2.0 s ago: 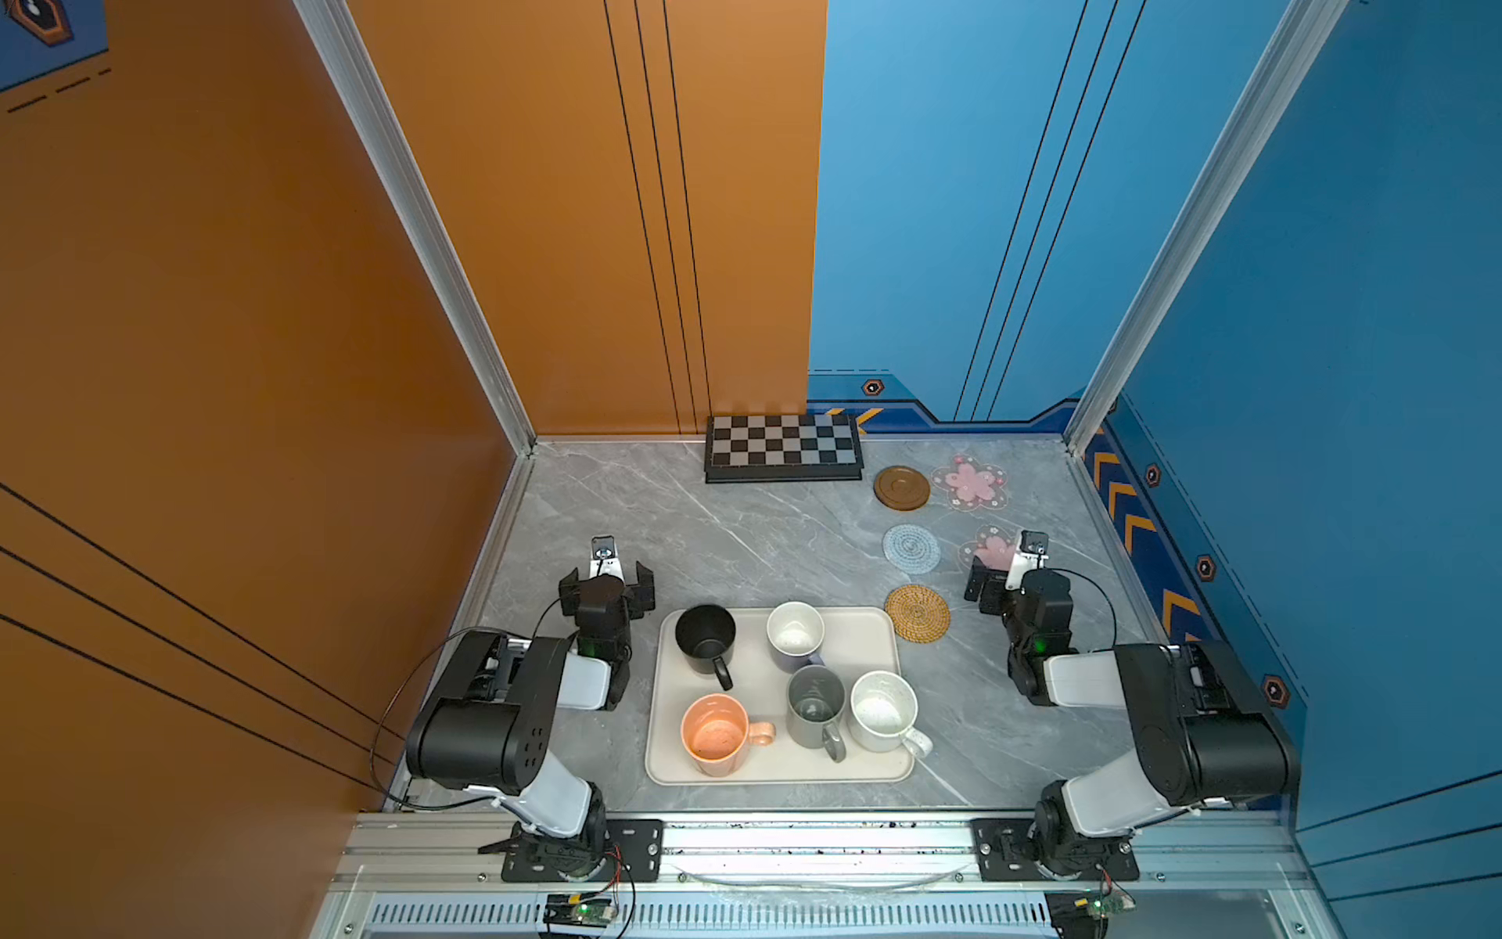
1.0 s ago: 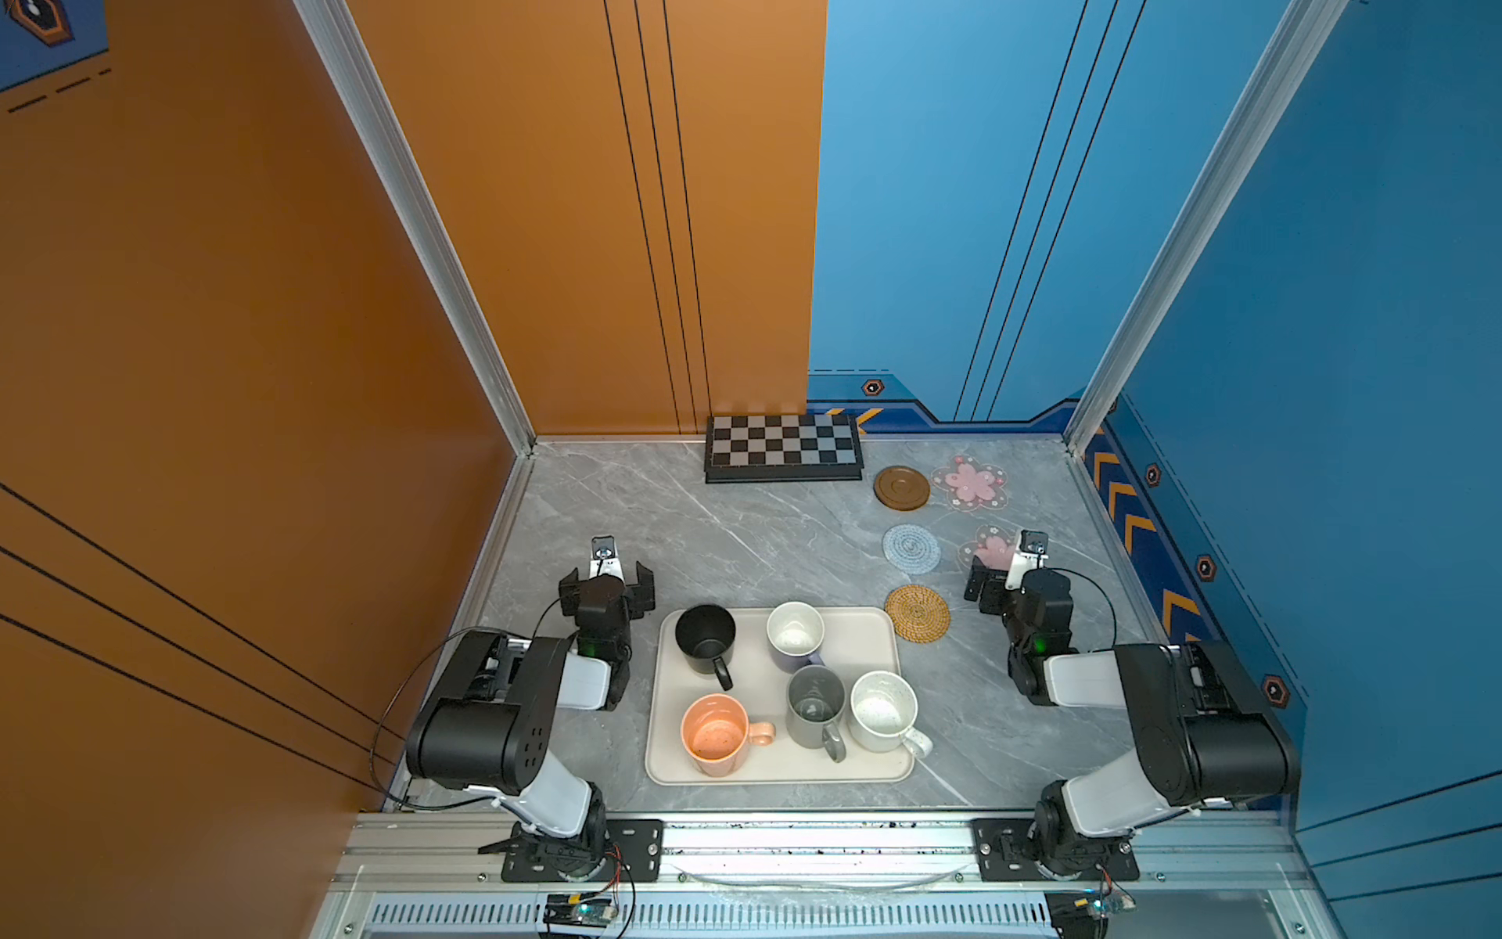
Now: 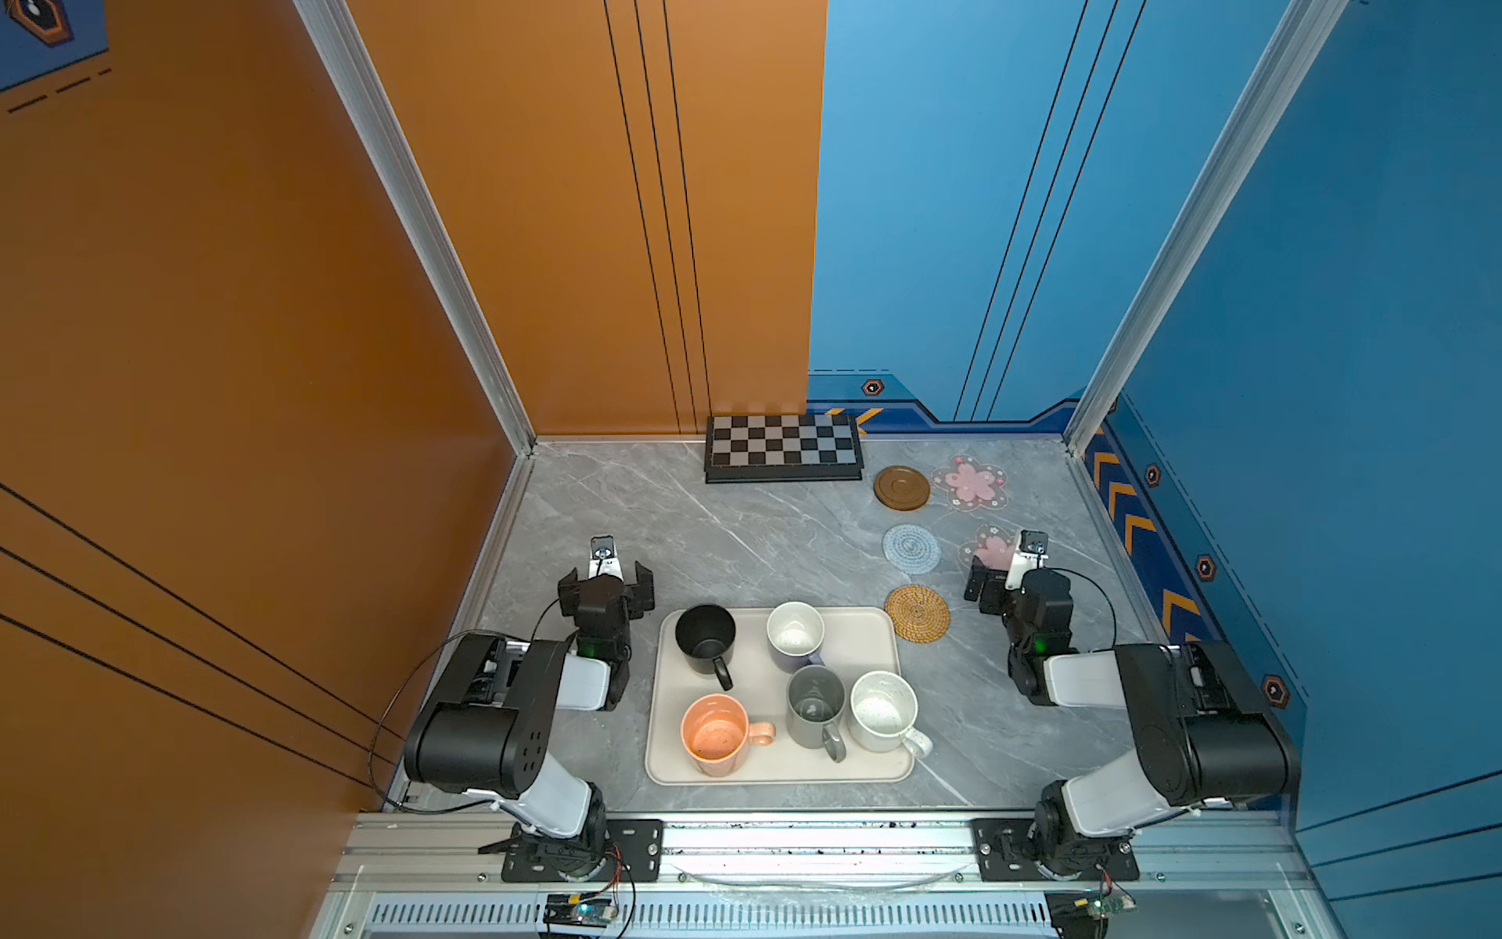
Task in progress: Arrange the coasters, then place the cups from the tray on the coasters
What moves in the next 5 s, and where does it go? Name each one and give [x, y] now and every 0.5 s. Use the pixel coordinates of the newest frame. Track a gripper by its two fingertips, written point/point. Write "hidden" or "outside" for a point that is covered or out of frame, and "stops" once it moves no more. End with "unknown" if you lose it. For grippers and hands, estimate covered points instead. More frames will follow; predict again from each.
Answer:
robot's left gripper: [579, 571]/[636, 565] [579, 538]/[640, 533] [582, 518]/[647, 512] [591, 530]/[657, 526] [593, 531]/[659, 523] [632, 513]/[694, 511] [663, 509]/[722, 509] [674, 503]/[733, 503] stops
robot's right gripper: [976, 560]/[1034, 567] [991, 544]/[1051, 555] [1016, 490]/[1081, 503] [1010, 510]/[1076, 523] [997, 515]/[1062, 525] [964, 504]/[1025, 510] [948, 503]/[1010, 505] [952, 522]/[1013, 521] [951, 536]/[999, 536] [931, 594]/[948, 594] [916, 615]/[927, 615]

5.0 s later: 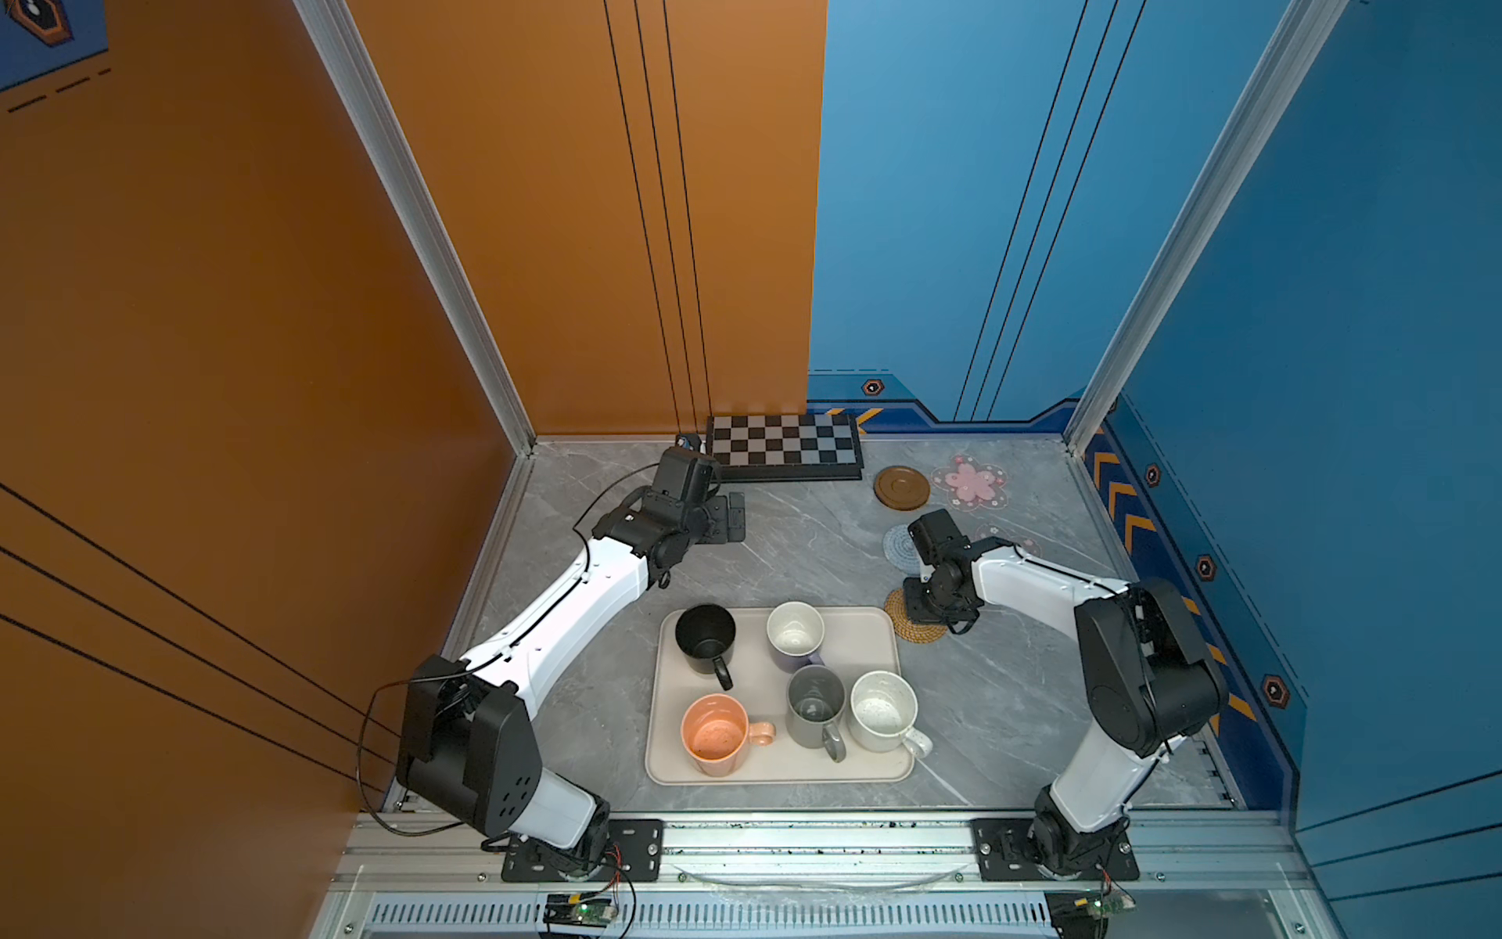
woven wicker coaster: [918, 613] [953, 650] [962, 654] [971, 659] stops
light blue round coaster: [911, 547] [911, 547] [911, 547] [911, 547] [911, 547] [911, 550] [911, 552] [878, 556] [812, 559] [792, 565] [784, 568]
robot's left gripper: [678, 511]/[738, 510] [673, 511]/[734, 511] [670, 511]/[731, 511] [668, 513]/[730, 512] [659, 512]/[720, 510] [659, 517]/[718, 513] [662, 514]/[720, 509] [656, 516]/[714, 510] [647, 522]/[706, 514] [643, 525]/[701, 514] [665, 536]/[718, 527]
robot's right gripper: [917, 616]/[927, 616] [957, 656]/[966, 656] [999, 671]/[1009, 673] [976, 603]/[993, 606] [923, 555]/[957, 563] [899, 534]/[932, 542] [893, 541]/[925, 549] [855, 551]/[888, 556] [796, 555]/[827, 557] [763, 561]/[793, 563] [824, 535]/[854, 543]

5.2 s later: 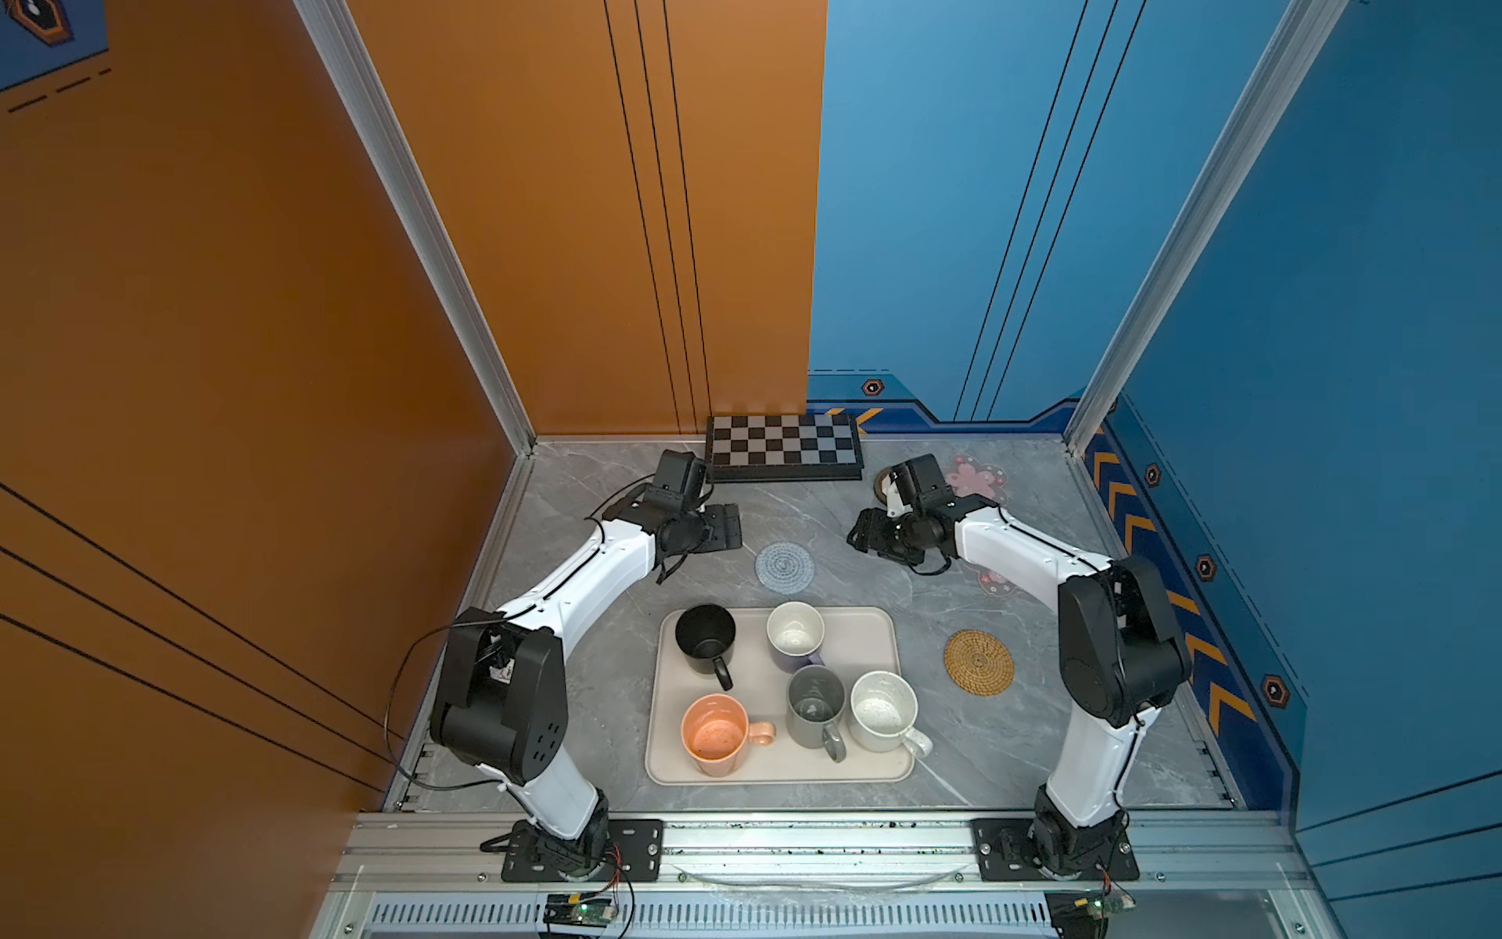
light blue round coaster: [784, 568] [784, 568] [784, 568] [760, 568] [722, 571] [671, 576] [650, 573] [651, 560] stops
robot's left gripper: [689, 536]/[740, 530] [767, 540]/[805, 537] [789, 557]/[819, 549] [776, 566]/[804, 557] [716, 566]/[744, 554] [661, 574]/[690, 561] [643, 571]/[672, 558] [647, 553]/[676, 540] [648, 547]/[676, 533] [639, 513]/[673, 497] [641, 535]/[679, 519]
robot's right gripper: [850, 539]/[880, 549] [906, 534]/[938, 548] [935, 543]/[967, 559] [936, 543]/[968, 559] [936, 544]/[969, 561] [936, 551]/[968, 568] [933, 553]/[966, 571] [934, 556]/[967, 573] [947, 552]/[981, 569] [1023, 528]/[1062, 552] [1039, 537]/[1076, 560]

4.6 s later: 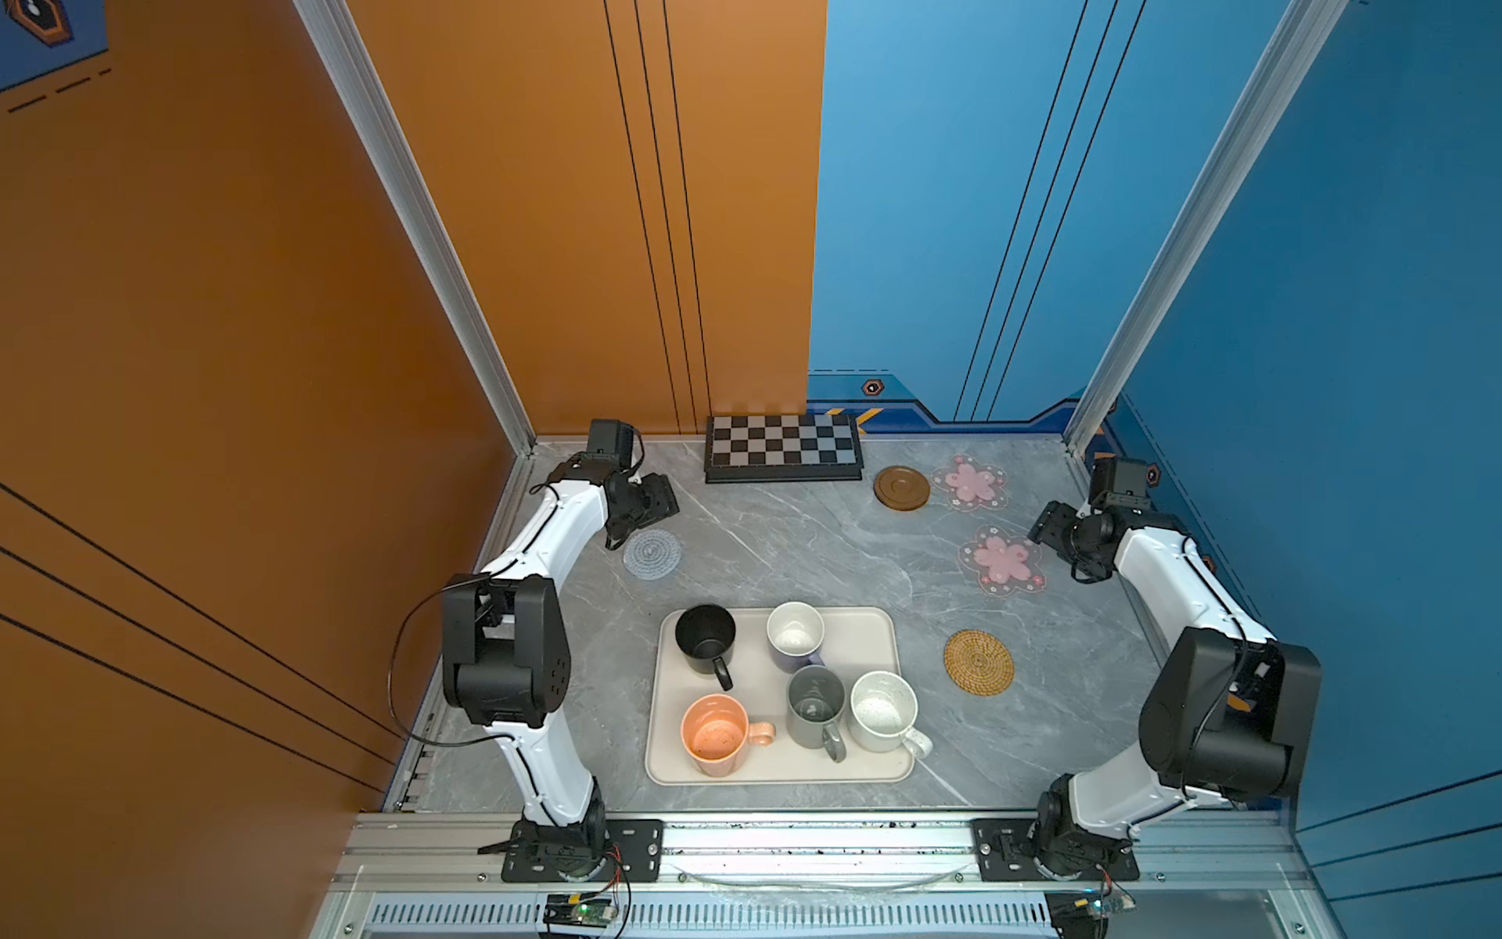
pink flower-shaped coaster: [1002, 561] [1002, 561] [1002, 561] [997, 561] [982, 559] [956, 555] [938, 551] [933, 549] [923, 547] [908, 547] [891, 547]
robot's left gripper: [641, 522]/[677, 505] [641, 534]/[679, 518] [651, 543]/[689, 527] [654, 544]/[692, 528] [654, 548]/[692, 533] [649, 549]/[687, 533] [642, 556]/[680, 539] stops
robot's right gripper: [1037, 530]/[1077, 555] [1033, 534]/[1069, 556] [1015, 541]/[1049, 562] [1001, 544]/[1034, 563] [981, 549]/[1016, 567] [947, 553]/[983, 565] [945, 548]/[981, 563] [945, 526]/[977, 549] [937, 519]/[971, 540] [913, 528]/[949, 544] [891, 539]/[928, 551]

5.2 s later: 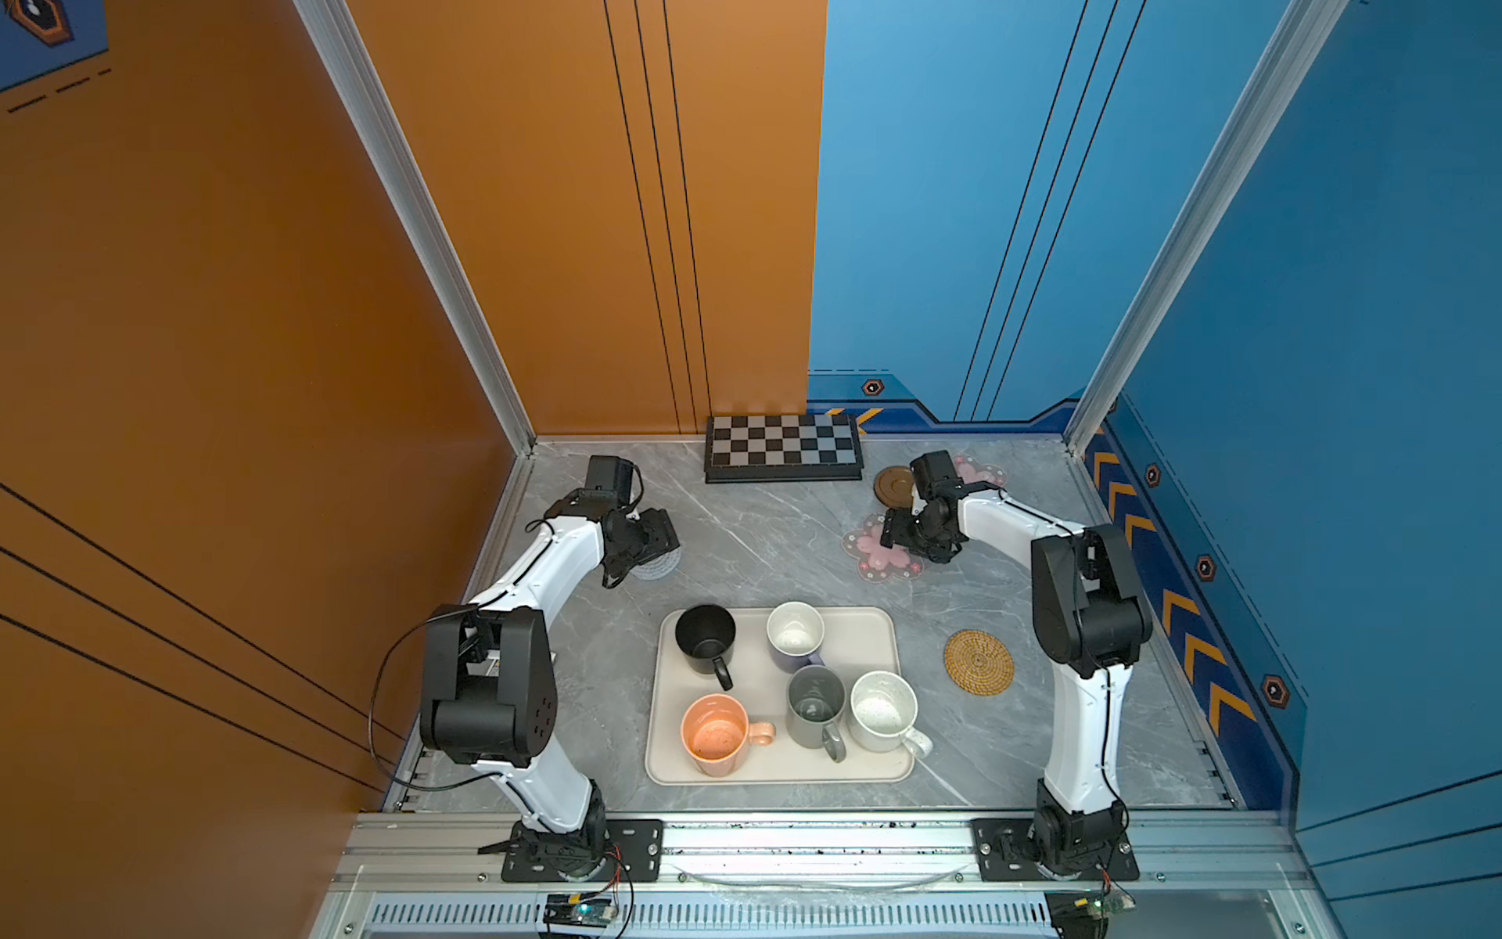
pink flower-shaped coaster: [885, 547] [864, 547] [836, 545] [818, 545] [812, 542] [812, 542] [810, 545] [786, 547] [763, 550] [750, 552] [743, 552]
robot's right gripper: [882, 542]/[919, 553] [859, 542]/[896, 551] [830, 547]/[868, 551] [811, 546]/[849, 548] [829, 540]/[867, 545] [837, 524]/[873, 533] [815, 527]/[851, 535] [793, 531]/[829, 537] [772, 534]/[807, 539] [758, 541]/[794, 546] [749, 534]/[785, 542]

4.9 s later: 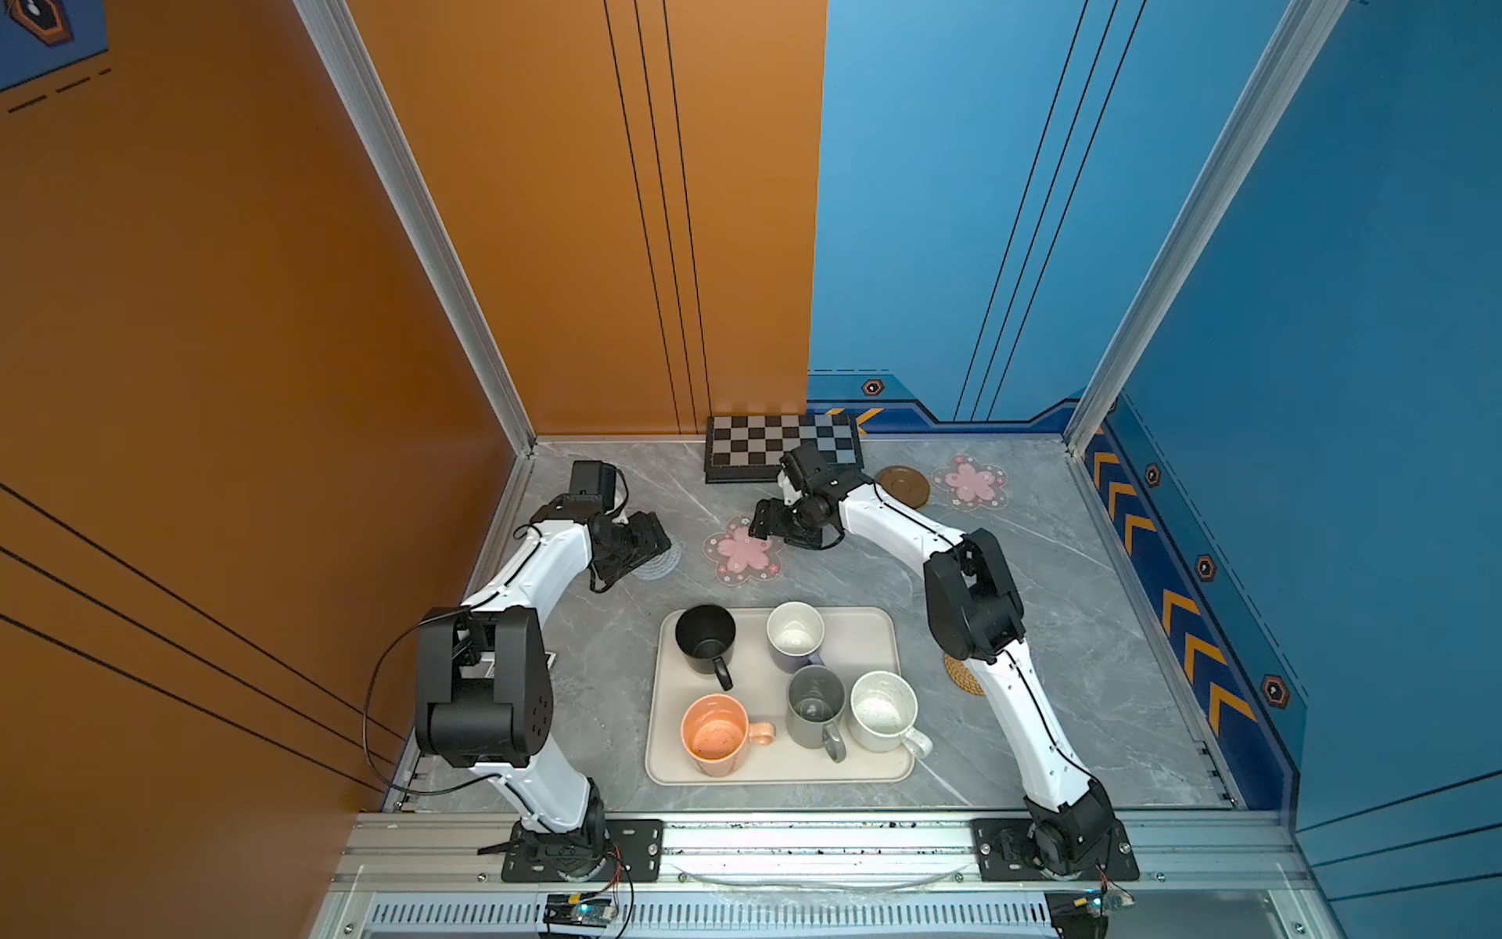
robot's left gripper: [634, 564]/[669, 543] [632, 568]/[667, 545] [635, 569]/[669, 546] [636, 568]/[670, 544] [638, 563]/[671, 539] [637, 563]/[672, 539] [661, 531]/[698, 514] [709, 509]/[747, 497] [745, 516]/[781, 507] [758, 517]/[791, 508] [770, 523]/[802, 515]
robot's right gripper: [750, 534]/[786, 542] [747, 539]/[783, 546] [748, 544]/[783, 552] [731, 555]/[768, 561] [739, 558]/[776, 565] [821, 550]/[861, 557] [893, 526]/[934, 536] [904, 526]/[946, 536] [906, 488]/[943, 499] [902, 488]/[912, 491] [894, 475]/[902, 478]

